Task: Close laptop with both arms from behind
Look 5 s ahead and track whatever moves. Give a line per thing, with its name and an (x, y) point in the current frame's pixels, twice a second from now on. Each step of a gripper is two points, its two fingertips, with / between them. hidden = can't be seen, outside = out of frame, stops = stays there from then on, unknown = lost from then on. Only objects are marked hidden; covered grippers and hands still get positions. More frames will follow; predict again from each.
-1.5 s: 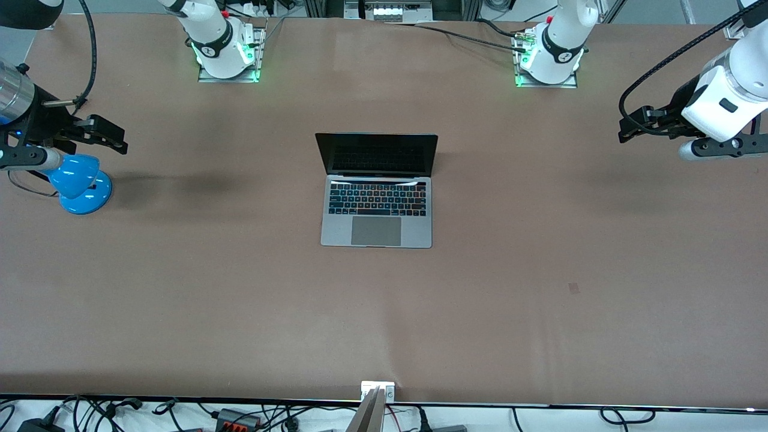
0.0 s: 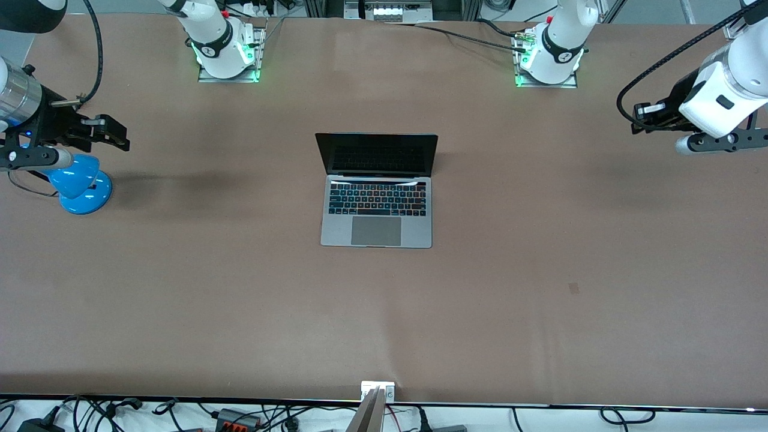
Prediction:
robot's left gripper: (632, 130)/(645, 129) (639, 124)/(639, 124) (621, 111)/(622, 111) (571, 115)/(571, 115) (511, 138)/(511, 138) (470, 129)/(470, 129) (450, 124)/(450, 124) (439, 131)/(439, 131) (433, 137)/(434, 137) stops
robot's right gripper: (90, 148)/(127, 146) (116, 142)/(117, 141) (125, 139)/(126, 139) (178, 123)/(178, 123) (245, 100)/(246, 100) (280, 96)/(281, 96) (311, 99)/(311, 99) (322, 107)/(322, 107) (328, 114)/(328, 114) (335, 128)/(336, 128) (331, 147)/(331, 147)

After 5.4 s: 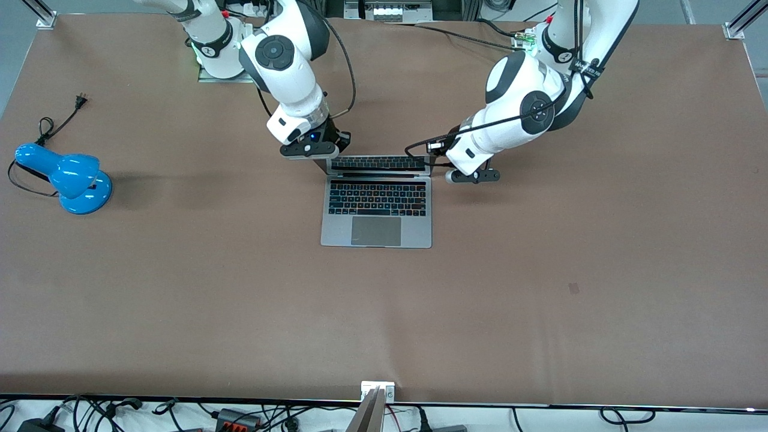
robot's left gripper: (430, 155)/(431, 155) (412, 161)/(413, 161) (412, 175)/(412, 175) (411, 190)/(411, 190) (412, 200)/(412, 200) (412, 206)/(413, 206) (412, 211)/(412, 211) (413, 214)/(413, 214) (413, 215)/(413, 215) (413, 216)/(413, 216) (423, 218)/(423, 218)
robot's right gripper: (334, 158)/(335, 158) (332, 177)/(333, 177) (334, 194)/(334, 194) (333, 205)/(334, 205) (338, 216)/(338, 216) (334, 224)/(335, 224) (335, 225)/(335, 225) (337, 227)/(337, 227) (339, 226)/(339, 226) (340, 227)/(340, 227) (321, 228)/(322, 228)

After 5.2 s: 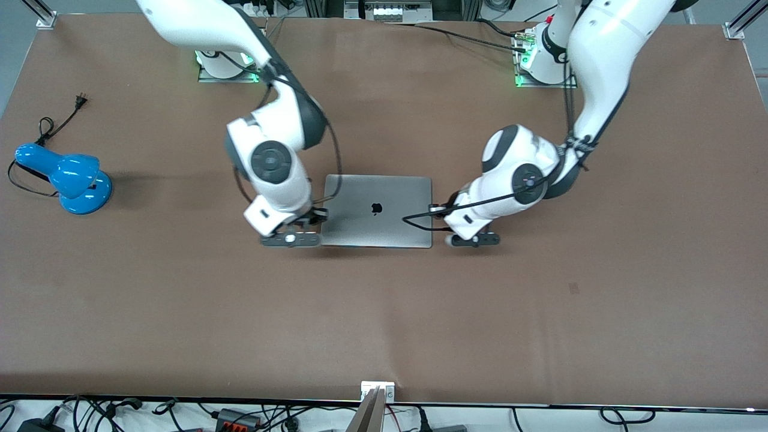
robot's left gripper: (436, 216)/(436, 216) (468, 208)/(469, 208) (499, 190)/(499, 190) (555, 167)/(555, 167) (580, 144)/(584, 143) (581, 140)/(593, 138) (582, 142)/(613, 137) (589, 142)/(634, 136) (602, 143)/(647, 139) stops
robot's right gripper: (302, 226)/(303, 226) (222, 208)/(244, 207) (124, 191)/(167, 185) (84, 169)/(131, 162) (59, 149)/(107, 145) (57, 140)/(102, 139) stops

